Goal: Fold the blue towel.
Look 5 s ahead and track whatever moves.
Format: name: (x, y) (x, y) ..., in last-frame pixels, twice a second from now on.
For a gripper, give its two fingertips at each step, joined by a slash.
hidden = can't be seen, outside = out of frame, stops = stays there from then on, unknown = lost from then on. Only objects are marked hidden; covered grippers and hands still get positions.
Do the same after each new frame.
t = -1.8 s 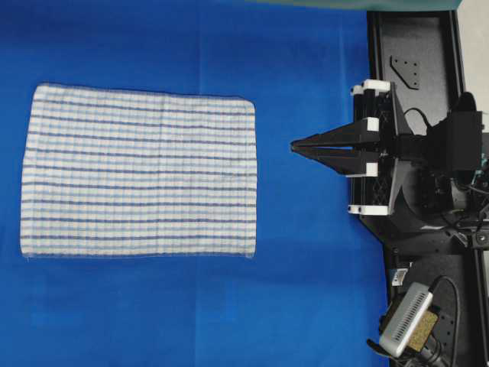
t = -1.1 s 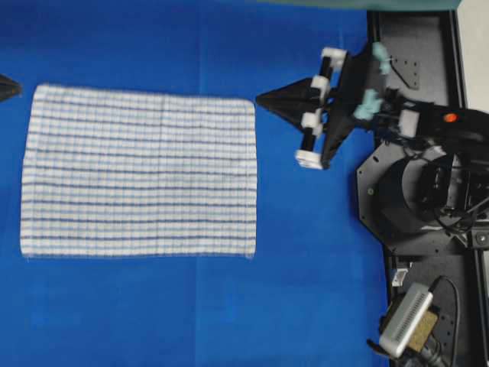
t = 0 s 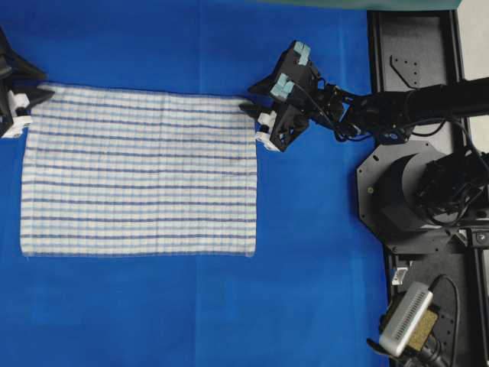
blue and white striped towel: (139, 173) (139, 173) (139, 173) (139, 193) (139, 209) (138, 211) stops
left gripper: (47, 76)/(54, 93) (51, 87)/(51, 90) (54, 92)/(54, 95) (45, 156)/(45, 159) (37, 211)/(37, 214) (37, 224)/(36, 228) (41, 217)/(37, 244) (43, 187)/(41, 216) (48, 163)/(49, 191) (50, 174)/(51, 183) (49, 180)/(50, 183)
right gripper: (248, 89)/(239, 106) (241, 97)/(241, 101) (243, 98)/(244, 101) (246, 148)/(247, 151) (248, 193)/(248, 196) (244, 208)/(244, 212) (245, 207)/(244, 225) (245, 183)/(241, 217) (250, 161)/(243, 192) (246, 174)/(243, 185) (240, 178)/(239, 183)

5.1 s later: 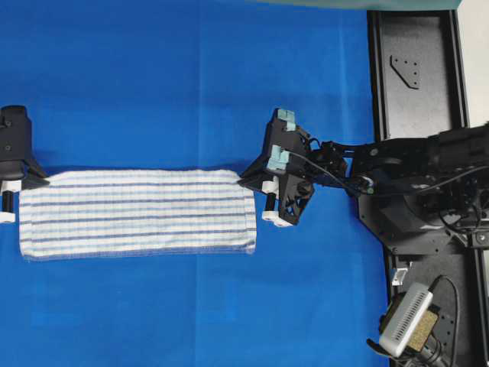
blue and white striped towel: (138, 213) (143, 204) (149, 188) (155, 166) (168, 153) (190, 153) (195, 156) (176, 162) (164, 162) (154, 163) (152, 163)
left gripper: (49, 180)/(50, 183) (47, 190)/(47, 193) (56, 201)/(56, 204) (117, 223)/(117, 230) (167, 238)/(167, 246) (200, 241)/(200, 248) (201, 242)/(202, 249) (163, 242)/(163, 249) (142, 237)/(143, 251) (121, 226)/(124, 256) (107, 165)/(112, 199)
right gripper: (239, 178)/(238, 183) (252, 180)/(250, 187) (253, 162)/(251, 167) (214, 99)/(213, 105) (193, 57)/(192, 63) (198, 49)/(197, 55) (187, 45)/(186, 51) (159, 47)/(157, 53) (154, 46)/(149, 58) (162, 40)/(150, 70) (193, 47)/(180, 82)

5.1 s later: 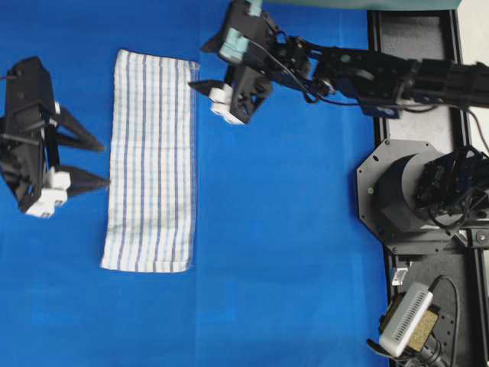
blue and white striped towel: (152, 163) (152, 163) (152, 163) (152, 163) (153, 160) (153, 158) (153, 182) (153, 195) (153, 203) (153, 211) (155, 215)
left gripper: (104, 148)/(109, 182) (102, 107)/(109, 142) (102, 53)/(114, 85) (112, 37)/(125, 66) (122, 50)/(126, 60) (125, 53)/(126, 57) (124, 110)/(124, 114) (124, 154)/(124, 165) (125, 188)/(124, 208) (125, 222)/(124, 250) (116, 210)/(110, 249)
right gripper: (202, 49)/(189, 84) (225, 69)/(213, 104) (212, 49)/(196, 80) (203, 46)/(187, 75) (191, 56)/(185, 67) (190, 59)/(187, 65) (196, 105)/(193, 111) (195, 143)/(193, 152) (193, 174)/(191, 186) (191, 205)/(189, 220) (199, 191)/(199, 227)

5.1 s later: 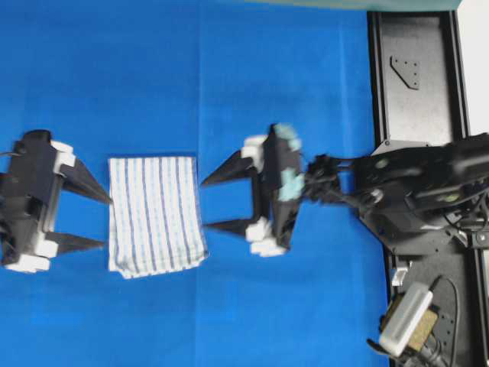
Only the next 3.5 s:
left gripper: (112, 202)/(105, 244) (49, 170)/(41, 217) outside outside outside outside outside outside
right gripper: (202, 183)/(203, 226) (264, 152)/(267, 196) (290, 148)/(291, 190) (289, 147)/(288, 186) stops

